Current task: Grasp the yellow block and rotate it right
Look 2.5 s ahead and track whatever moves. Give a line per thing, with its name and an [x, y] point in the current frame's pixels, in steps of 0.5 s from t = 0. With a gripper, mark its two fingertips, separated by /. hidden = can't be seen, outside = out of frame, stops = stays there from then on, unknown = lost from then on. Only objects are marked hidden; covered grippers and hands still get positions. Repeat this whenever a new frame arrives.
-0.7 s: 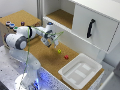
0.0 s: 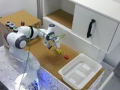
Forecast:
yellow block: [59, 51] [59, 51] [59, 51] [59, 51] [57, 51] [55, 49]
gripper: [58, 47]/[55, 44] [61, 50]/[58, 46] [62, 51]/[59, 47] [61, 50]/[59, 48] [60, 49]/[59, 48] [55, 47]/[56, 46]

